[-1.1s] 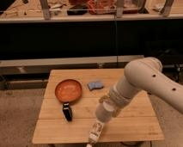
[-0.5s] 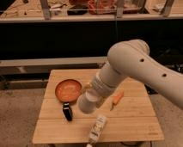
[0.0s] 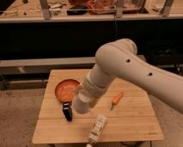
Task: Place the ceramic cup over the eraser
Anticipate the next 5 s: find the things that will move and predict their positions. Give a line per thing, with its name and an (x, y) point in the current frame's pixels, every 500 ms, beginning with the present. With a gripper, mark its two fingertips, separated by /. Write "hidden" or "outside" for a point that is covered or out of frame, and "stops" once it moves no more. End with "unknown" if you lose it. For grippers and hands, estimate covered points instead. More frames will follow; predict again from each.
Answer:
white ceramic cup: (82, 104) (73, 104) (70, 106) (68, 108) (67, 110) (67, 111) (68, 111) (68, 110) (69, 110) stops
robot's right gripper: (84, 101)/(83, 99) (75, 101)/(73, 100) (69, 102)/(67, 101) (67, 105)/(66, 104) (66, 108)/(65, 107) (66, 109)/(65, 108) (66, 108)/(65, 107) (68, 108)/(65, 107) (70, 109)/(64, 106) (72, 111)/(63, 104) (75, 112)/(62, 103)

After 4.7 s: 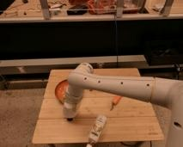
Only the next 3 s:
white ceramic cup: (70, 110) (69, 110) (72, 112) (73, 114) stops
robot's right gripper: (74, 112)/(62, 103) (76, 112)/(62, 102) (75, 111)/(64, 104) (78, 112)/(63, 102) (78, 112)/(65, 102) (77, 110)/(67, 103) (77, 110)/(69, 103)

